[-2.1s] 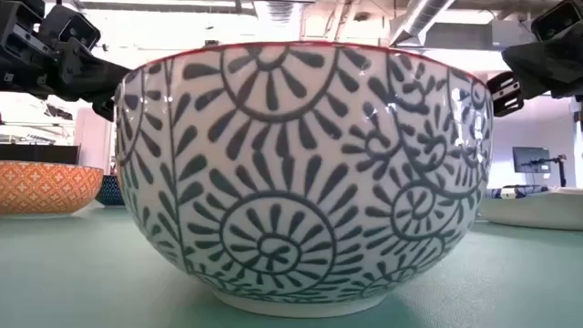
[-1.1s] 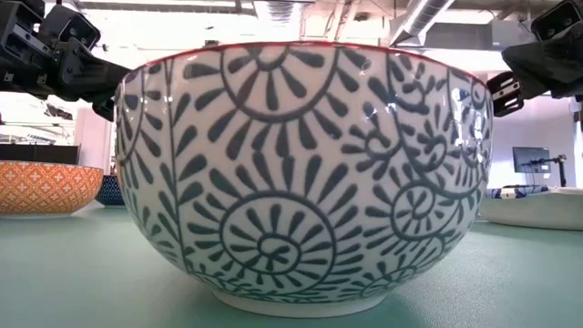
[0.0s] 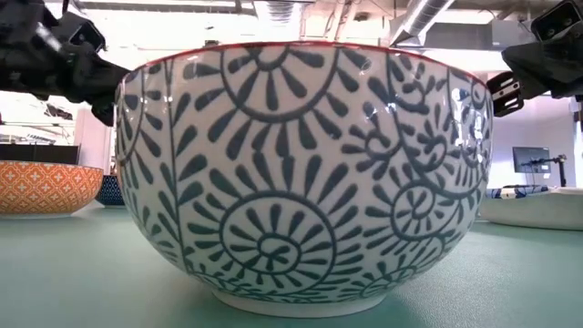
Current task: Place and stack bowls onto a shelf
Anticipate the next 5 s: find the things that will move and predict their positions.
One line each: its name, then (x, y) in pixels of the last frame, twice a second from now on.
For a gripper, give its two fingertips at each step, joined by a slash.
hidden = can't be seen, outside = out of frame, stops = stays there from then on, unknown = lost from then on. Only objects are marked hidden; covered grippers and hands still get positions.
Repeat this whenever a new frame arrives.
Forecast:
robot's left gripper: (148, 81)/(148, 81) (156, 99)/(156, 99) (156, 108)/(156, 108) (160, 116)/(161, 114) (162, 107)/(165, 98) (174, 75)/(178, 67) (198, 69)/(202, 63) (216, 66)/(220, 61) (241, 52)/(245, 46) (258, 56)/(260, 53) (262, 53)/(264, 50)
robot's right gripper: (509, 59)/(504, 62) (508, 60)/(504, 61) (504, 33)/(500, 35) (483, 23)/(480, 27) (446, 83)/(446, 86) (460, 129)/(469, 134) (462, 174)/(481, 177) (484, 199)/(509, 199) (498, 200)/(500, 200) (492, 168)/(493, 168) (467, 109)/(467, 109)

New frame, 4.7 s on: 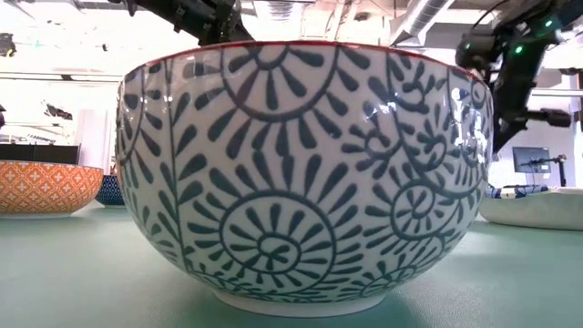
white bowl with blue-patterned rim: (545, 208) (545, 208) (545, 208) (545, 208) (545, 208) (545, 208) (545, 208) (545, 208) (541, 197) (538, 187) (536, 207)
robot's left gripper: (262, 56)/(264, 52) (262, 53)/(265, 49) (262, 53)/(264, 49) (255, 68)/(257, 65) (250, 72)/(253, 69) (249, 74)/(252, 71) (246, 79)/(250, 76) (248, 78)/(251, 75) (250, 76)/(253, 73) (250, 76)/(253, 71) (258, 78)/(262, 73)
robot's right gripper: (489, 151)/(489, 151) (429, 74)/(429, 74) (352, 112)/(352, 112) (344, 151)/(344, 151) (355, 154)/(358, 152) (350, 123)/(360, 122) (399, 83)/(410, 88) (497, 147)/(512, 145) (541, 188)/(554, 182) (551, 203)/(555, 201) (513, 177)/(513, 177)

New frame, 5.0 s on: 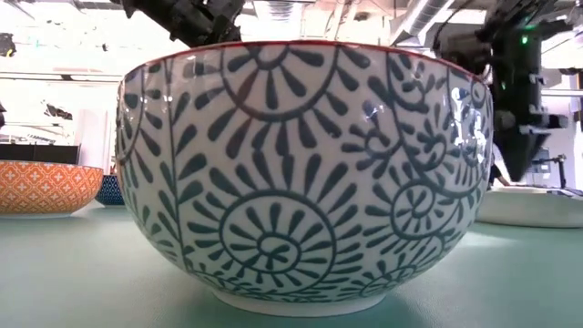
white bowl with blue-patterned rim: (536, 207) (536, 207) (531, 207) (526, 207) stops
robot's left gripper: (258, 78)/(262, 73) (277, 85)/(281, 80) (274, 90)/(277, 86) (276, 88)/(278, 84) (274, 132)/(275, 125) (267, 191)/(267, 185) (272, 188)/(273, 186) (279, 187)/(285, 175) (274, 202)/(276, 198) (305, 130)/(305, 130) (321, 82)/(321, 82)
robot's right gripper: (513, 177)/(513, 177) (491, 156)/(502, 163) (508, 218)/(519, 217) (437, 142)/(445, 147) (476, 137)/(486, 139) (468, 139)/(477, 141) (467, 139)/(475, 141) (464, 138)/(472, 140) (442, 132)/(450, 136) (390, 96)/(397, 106) (366, 76)/(375, 87)

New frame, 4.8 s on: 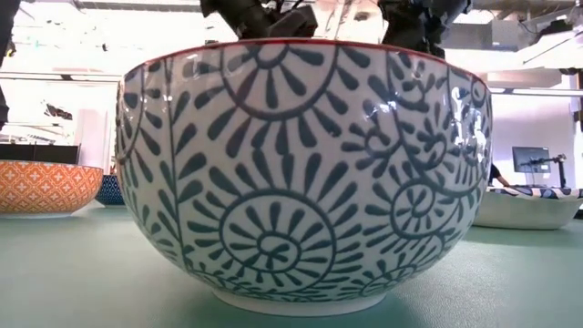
robot's left gripper: (315, 96)/(315, 96) (321, 72)/(322, 72) (297, 41)/(302, 43) (282, 55)/(288, 56) (278, 59)/(284, 60) (278, 61)/(284, 62) (284, 89)/(290, 89) (279, 91)/(286, 91) (278, 86)/(285, 86) (275, 77)/(282, 76) (267, 71)/(275, 69)
robot's right gripper: (370, 73)/(379, 86) (363, 80)/(366, 84) (357, 75)/(357, 75) (348, 123)/(348, 123) (346, 143)/(347, 142) (343, 121)/(344, 122) (319, 121)/(321, 121) (328, 148)/(328, 148) (334, 141)/(334, 142) (326, 172)/(326, 172) (327, 182)/(327, 182)

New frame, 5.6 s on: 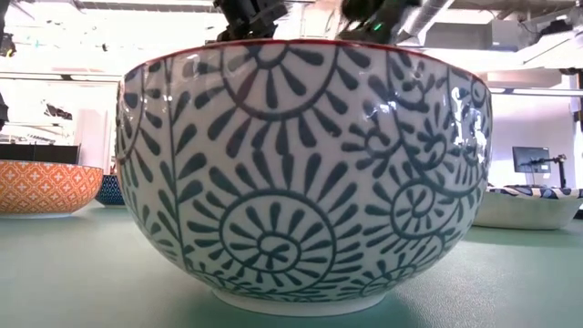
white bowl with blue-patterned rim: (521, 208) (521, 208) (502, 201) (483, 194) hidden hidden hidden hidden hidden hidden hidden
robot's left gripper: (269, 71)/(276, 69) (279, 87)/(283, 83) (286, 101)/(285, 95) (262, 129)/(261, 122) (317, 87)/(320, 75) (321, 83)/(328, 73) (311, 97)/(312, 96) (297, 99)/(297, 99) (295, 124)/(295, 124) (312, 137)/(317, 134) (306, 139)/(317, 132)
robot's right gripper: (353, 94)/(358, 97) (441, 117)/(452, 123) (520, 189)/(537, 189) (517, 201)/(518, 201) (421, 130)/(422, 130) (374, 100)/(375, 100) (364, 90)/(366, 91) (393, 58)/(401, 64) (417, 60)/(427, 66) (426, 66)/(436, 71) (426, 65)/(436, 71)

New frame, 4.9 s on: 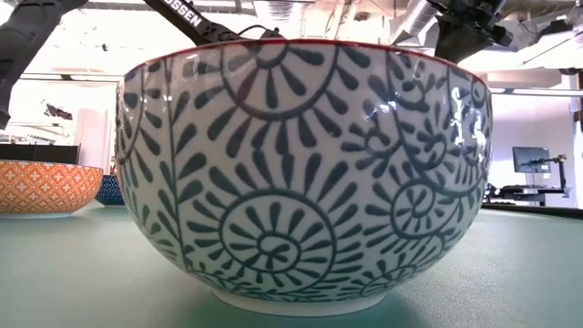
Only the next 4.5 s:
robot's left gripper: (304, 144)/(315, 137) (331, 113)/(338, 105) (317, 139)/(320, 137) (312, 123)/(315, 119) (292, 80)/(294, 76) (276, 98)/(278, 94) (275, 99)/(278, 95) (274, 99)/(277, 93) (294, 68)/(298, 54) (298, 70)/(300, 68)
robot's right gripper: (430, 67)/(440, 72) (427, 65)/(437, 71) (427, 65)/(438, 72) (511, 71)/(516, 82) outside outside (568, 166)/(570, 168) (411, 108)/(413, 109) (385, 78)/(385, 78) (372, 67)/(373, 68)

